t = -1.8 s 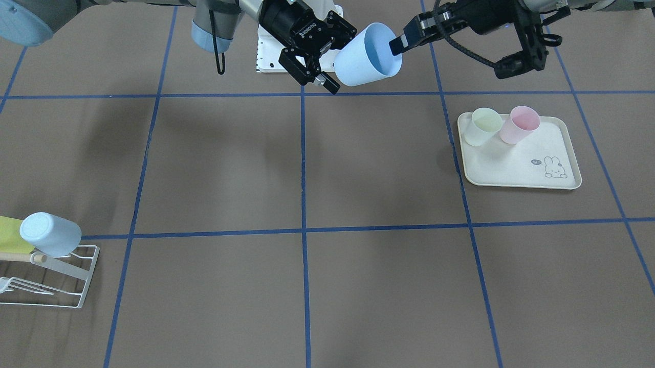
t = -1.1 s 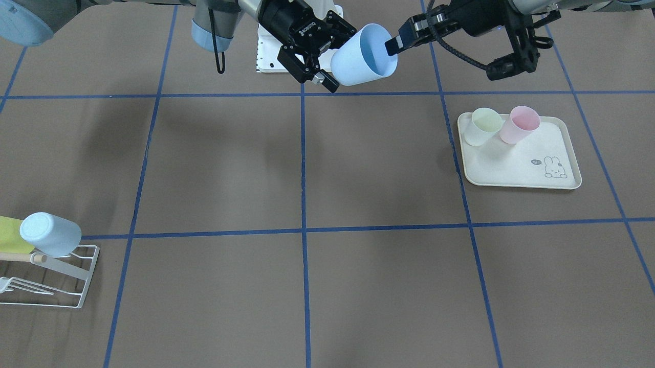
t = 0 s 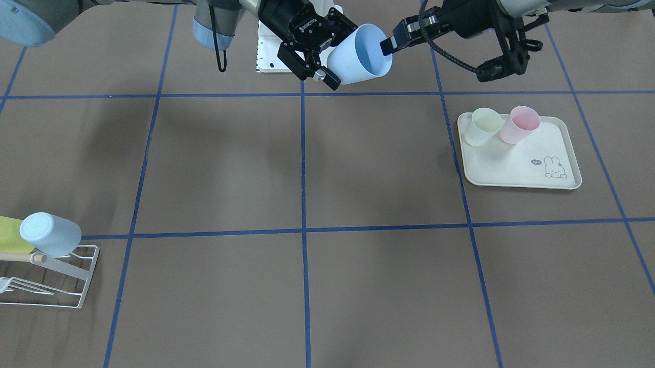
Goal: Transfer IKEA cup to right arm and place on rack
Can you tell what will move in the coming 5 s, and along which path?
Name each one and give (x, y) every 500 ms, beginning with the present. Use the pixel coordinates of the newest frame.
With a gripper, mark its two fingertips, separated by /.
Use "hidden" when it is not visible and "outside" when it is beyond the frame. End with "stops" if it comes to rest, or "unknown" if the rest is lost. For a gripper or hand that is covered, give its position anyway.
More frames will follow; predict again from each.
light blue cup: (359, 55) (357, 55) (355, 60) (353, 66) (350, 74) (318, 115) (270, 159) (190, 194) (103, 226) hidden hidden
robot's left gripper: (385, 49)/(384, 49) (383, 49)/(382, 49) (384, 48)/(375, 50) (402, 41)/(368, 45) (426, 58)/(394, 59) (468, 108)/(437, 107) (516, 140)/(483, 133) (567, 147)/(530, 137) (572, 142)/(535, 131) stops
robot's right gripper: (366, 61)/(339, 85) (364, 66)/(338, 87) (363, 68)/(339, 86) (362, 70)/(340, 87) (354, 86)/(330, 103) (335, 119)/(309, 134) (276, 154)/(250, 173) (191, 182)/(165, 205) (79, 216)/(61, 242) outside outside

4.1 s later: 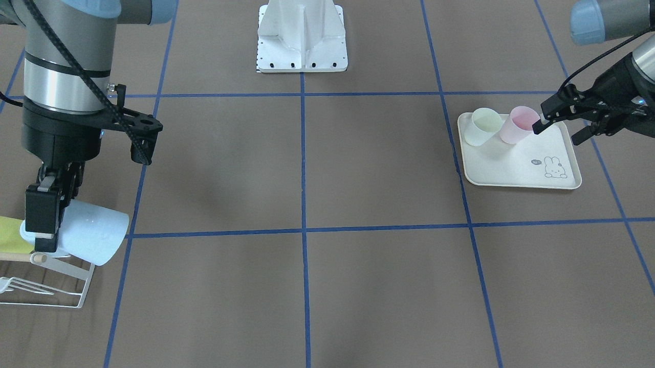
robot's right gripper: (65, 221)/(50, 247) outside outside outside outside outside outside outside outside outside outside

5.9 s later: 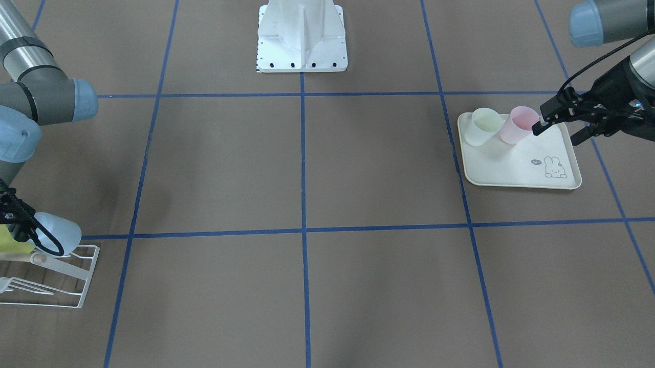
robot's left gripper: (571, 142)/(535, 132) (571, 142)/(535, 133) (571, 143)/(535, 133) (571, 143)/(535, 133) (570, 142)/(534, 132) (573, 142)/(536, 132) (606, 145)/(564, 134) (621, 142)/(577, 133) (605, 133)/(565, 125) (585, 124)/(549, 116) (570, 125)/(536, 120)
robot's right gripper: outside outside outside outside outside outside (24, 236)/outside (96, 206)/(40, 231) (148, 182)/(98, 203) (170, 153)/(126, 176) (172, 149)/(128, 172)

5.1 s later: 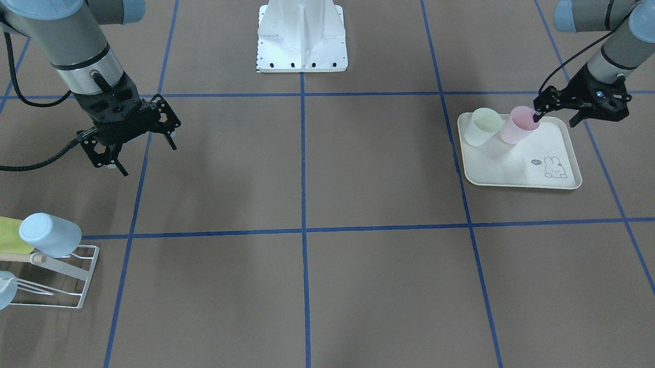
pink cup: (519, 125) (519, 125) (530, 129) (542, 133) (554, 138) (527, 141) (488, 142) (451, 122) (413, 102) (396, 94) (386, 91)
robot's left gripper: (569, 125)/(535, 120) (554, 125)/(530, 121) (538, 123)/(533, 122) (540, 122)/(540, 122) (576, 129)/(575, 129) (551, 142)/(550, 142) (506, 131)/(506, 131) (461, 107)/(461, 107) (434, 92)/(434, 92) (418, 85)/(418, 85) (404, 82)/(403, 82)
robot's right gripper: (172, 148)/(128, 172) (173, 148)/(130, 171) (175, 147)/(132, 171) (177, 147)/(135, 170) (188, 144)/(147, 169) (227, 143)/(189, 172) (286, 135)/(254, 167) (326, 114)/(298, 146) (345, 108)/(318, 139) (360, 95)/(335, 125) (372, 85)/(348, 115)

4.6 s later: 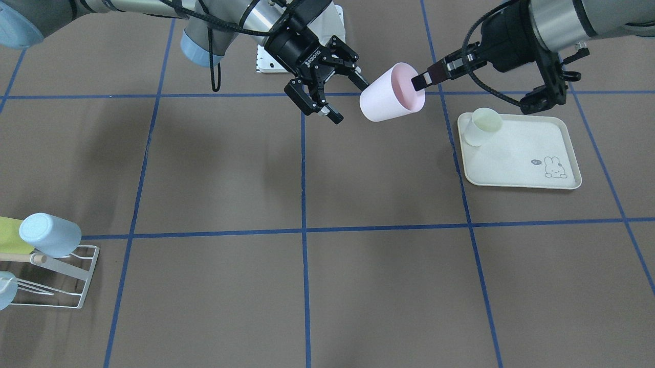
pink cup: (392, 93) (383, 90) (375, 87) (370, 86) (370, 86) (361, 94) (318, 133) (275, 171) (210, 206) (116, 235) (57, 255)
robot's left gripper: (415, 84)/(415, 85) (401, 81)/(401, 81) (395, 78)/(395, 79) (394, 78)/(394, 79) (394, 74)/(384, 76) (415, 69)/(384, 74) (443, 84)/(415, 85) (492, 121)/(465, 114) (526, 141)/(496, 127) (538, 143)/(507, 130) (540, 142)/(510, 129)
robot's right gripper: (365, 90)/(342, 120) (372, 85)/(348, 115) (373, 85)/(350, 113) (373, 86)/(353, 111) (372, 91)/(357, 111) (369, 94)/(352, 114) (349, 118)/(331, 136) (295, 160)/(273, 180) (206, 199)/(186, 223) (98, 225)/(86, 253) outside

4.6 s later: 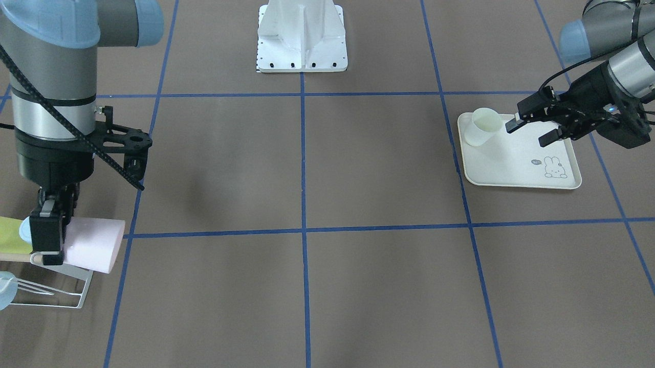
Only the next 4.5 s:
pink cup: (91, 243) (45, 259) (0, 274) (0, 284) (0, 294) (6, 294) (14, 291) (21, 287) stops
robot's left gripper: (538, 143)/(508, 130) (540, 141)/(510, 129) (541, 140)/(511, 127) (541, 139)/(511, 127) (541, 139)/(511, 126) (541, 139)/(511, 126) (540, 139)/(511, 126) (540, 139)/(510, 126) (542, 138)/(512, 126) (552, 136)/(519, 124)
robot's right gripper: (66, 232)/(57, 261) outside outside outside outside outside outside outside outside (2, 254)/outside

